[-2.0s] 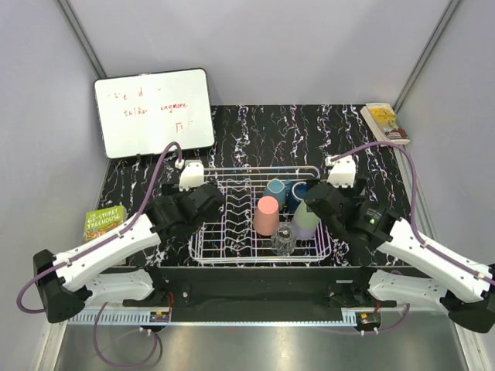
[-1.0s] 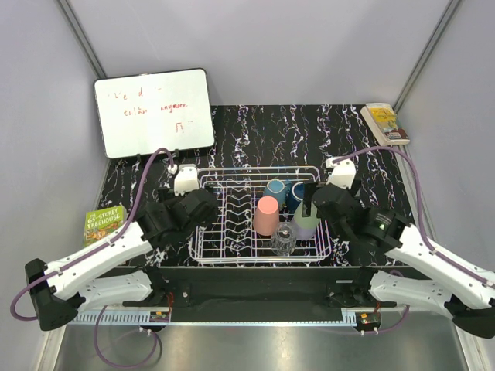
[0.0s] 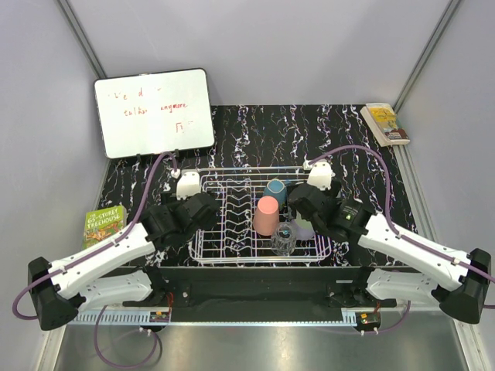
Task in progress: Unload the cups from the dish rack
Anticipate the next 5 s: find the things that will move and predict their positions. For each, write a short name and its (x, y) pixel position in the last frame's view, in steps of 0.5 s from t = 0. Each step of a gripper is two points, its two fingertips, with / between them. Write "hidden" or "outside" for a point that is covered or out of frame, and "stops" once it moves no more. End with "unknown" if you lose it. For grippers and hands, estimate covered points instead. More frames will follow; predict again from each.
green cup: (307, 213) (307, 210) (304, 192) (285, 173) (265, 168) (256, 172) (254, 172) (252, 165) (227, 134) (220, 137) (220, 146)
robot's left gripper: (178, 212)/(208, 210) (180, 212)/(210, 211) (181, 212)/(210, 210) (196, 192)/(222, 188) (224, 178)/(242, 183) (231, 172)/(245, 180) (247, 177)/(253, 182) (256, 176)/(257, 177) (231, 142)/(232, 142) (232, 136)/(233, 136) (230, 145)/(231, 145)
robot's right gripper: (295, 203)/(324, 200) (303, 206)/(322, 205) (303, 186)/(324, 185) (288, 169)/(308, 167) (270, 162)/(278, 163) (263, 165)/(265, 166) (260, 167)/(263, 167) (261, 170)/(267, 171) (292, 151)/(311, 155) (297, 168)/(322, 175) (296, 171)/(321, 177)

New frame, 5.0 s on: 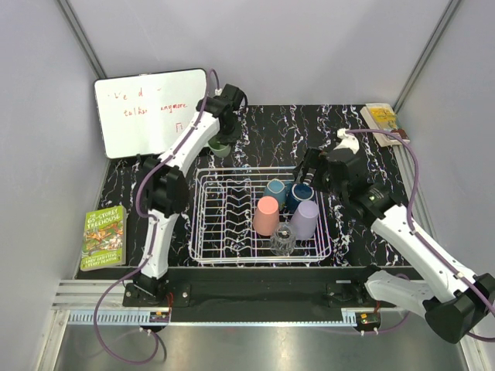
pink cup: (266, 216) (266, 216) (266, 216) (266, 216) (266, 216) (266, 216) (266, 216) (266, 216) (266, 216) hidden (247, 178)
robot's left gripper: (230, 145)/(231, 145) (229, 157)/(230, 157) (227, 156)/(229, 156) (224, 156)/(234, 155) (217, 123)/(240, 121) (225, 154)/(249, 156) (247, 187)/(273, 192) (251, 200)/(279, 207) (259, 205)/(277, 211) (257, 195)/(276, 201) (230, 174)/(249, 175)
robot's right gripper: (296, 171)/(321, 177) (294, 173)/(319, 179) (293, 174)/(319, 179) (293, 174)/(318, 180) (293, 174)/(319, 180) (305, 190)/(331, 195) (314, 186)/(341, 192) stops

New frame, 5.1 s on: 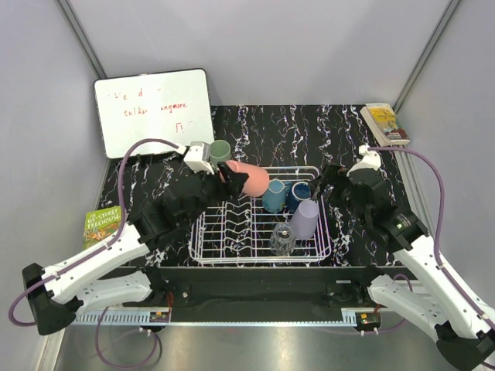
pink cup: (247, 178) (272, 176) (285, 178) (299, 179) (335, 155) (353, 146) stops
robot's left gripper: (229, 173)/(247, 174) (255, 168)/(264, 174) (268, 171)/(274, 177) (259, 170)/(274, 176) (218, 179)/(245, 174) (209, 192)/(236, 186) (211, 198)/(238, 193) (212, 198)/(239, 195) (252, 198)/(281, 205) (283, 203)/(310, 218) (297, 201)/(322, 216)
robot's right gripper: (311, 183)/(337, 189) (293, 179)/(310, 180) (286, 177)/(290, 176) (297, 181)/(297, 181) (337, 130)/(338, 130) (352, 131)/(352, 132) (344, 143)/(344, 143) (336, 130)/(356, 142) (329, 120)/(356, 133) (336, 169)/(362, 176) (334, 174)/(359, 182)

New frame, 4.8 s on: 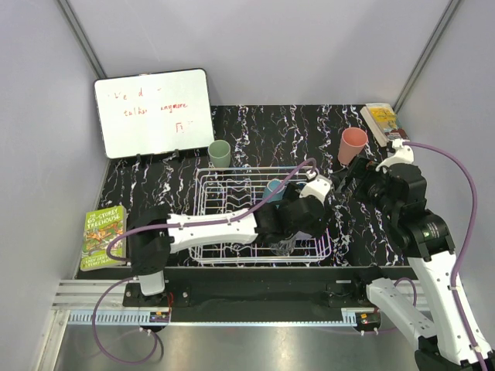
lavender cup: (305, 220) (303, 220) (297, 219) (269, 195) (261, 185) (271, 189) (276, 183) (287, 184) (298, 189) (326, 142) (350, 124)
clear glass: (283, 239) (283, 239) (276, 239) (273, 239) stops
robot's left gripper: (297, 205)/(323, 221) (295, 199)/(320, 212) (297, 204)/(314, 213) (271, 167)/(291, 175) (242, 175)/(251, 180) (257, 175)/(262, 180) (260, 168)/(265, 174) (271, 169)/(275, 175) (280, 178)/(284, 185) (239, 169)/(260, 169) (224, 185)/(248, 182)
robot's right gripper: (332, 175)/(358, 182) (332, 175)/(358, 182) (335, 174)/(361, 181) (335, 170)/(360, 179) (315, 173)/(332, 178) (305, 176)/(312, 179) (303, 180)/(307, 182) (299, 176)/(302, 179) (295, 183)/(296, 183) (322, 136)/(325, 137) (350, 101)/(352, 103)

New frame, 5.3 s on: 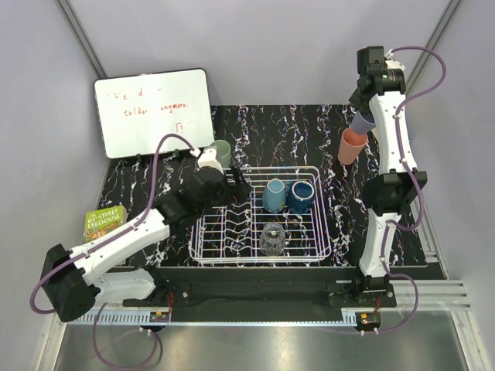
lavender cup: (364, 121) (357, 130) (354, 138) (354, 138) hidden hidden (355, 138) stops
light blue flower mug: (275, 195) (275, 195) (275, 195) (275, 195) (275, 195) (275, 195) (275, 195) (274, 197) (272, 190) (269, 178) (270, 170)
robot's left gripper: (225, 190)/(250, 187) (225, 196)/(250, 193) (225, 196)/(250, 193) (225, 196)/(251, 193) (235, 191)/(262, 193) (255, 189)/(281, 195) (263, 188)/(288, 195) (267, 187)/(284, 192) (260, 184)/(278, 189) (256, 176)/(271, 179) (259, 162)/(265, 161)
robot's right gripper: (359, 110)/(361, 112) (352, 119)/(354, 120) (348, 126)/(350, 127) (344, 114)/(355, 121) (295, 115)/(316, 123) (299, 171)/(319, 175) (302, 174)/(321, 176) (302, 177)/(319, 179) (303, 176)/(320, 179) (304, 172)/(320, 175) (296, 181)/(307, 183)

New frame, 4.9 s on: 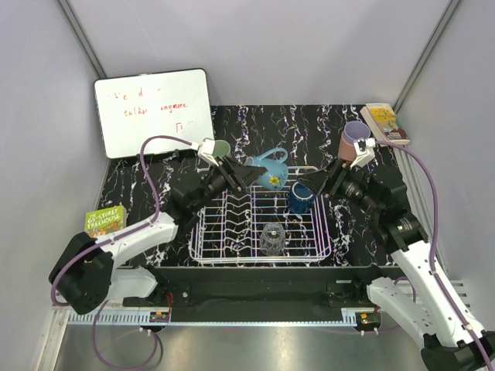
light blue flower mug: (268, 171) (276, 167) (281, 174) (287, 174) (297, 163) (309, 124) (313, 142) (317, 150) stops
robot's left gripper: (256, 168)/(265, 168) (265, 163)/(268, 163) (273, 172)/(275, 172) (277, 172)/(280, 173) (240, 147)/(260, 145) (215, 166)/(239, 159) (214, 172)/(238, 164) (217, 176)/(241, 168) (217, 178)/(241, 170) (217, 180)/(241, 173) (235, 192)/(262, 193)
robot's right gripper: (298, 177)/(310, 178) (293, 179)/(302, 179) (286, 171)/(290, 172) (289, 170)/(289, 170) (296, 167)/(296, 167) (304, 113)/(304, 113) (307, 133)/(307, 133) (312, 143)/(312, 143) (310, 144)/(311, 145) (305, 120)/(322, 126) (296, 133)/(319, 140)

